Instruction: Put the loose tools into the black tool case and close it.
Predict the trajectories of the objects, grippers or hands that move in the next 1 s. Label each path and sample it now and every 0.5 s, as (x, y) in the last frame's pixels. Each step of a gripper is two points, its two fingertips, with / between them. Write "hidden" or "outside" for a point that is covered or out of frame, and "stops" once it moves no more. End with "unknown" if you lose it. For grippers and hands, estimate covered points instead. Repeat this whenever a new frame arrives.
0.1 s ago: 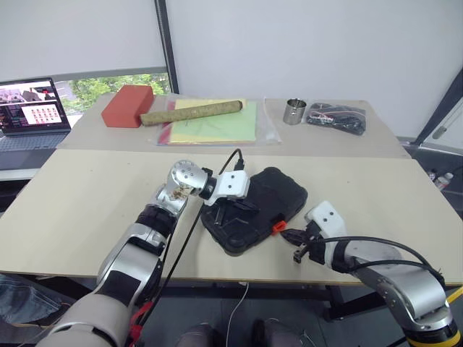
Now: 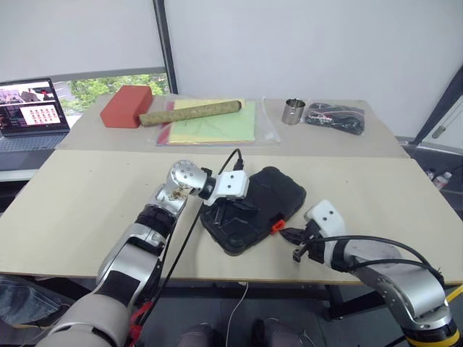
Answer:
left gripper: (259, 209)/(257, 212) (235, 199)/(233, 212) (199, 197)/(197, 223)
right gripper: (281, 230)/(279, 232) (303, 224)/(295, 235) (336, 210)/(320, 237)

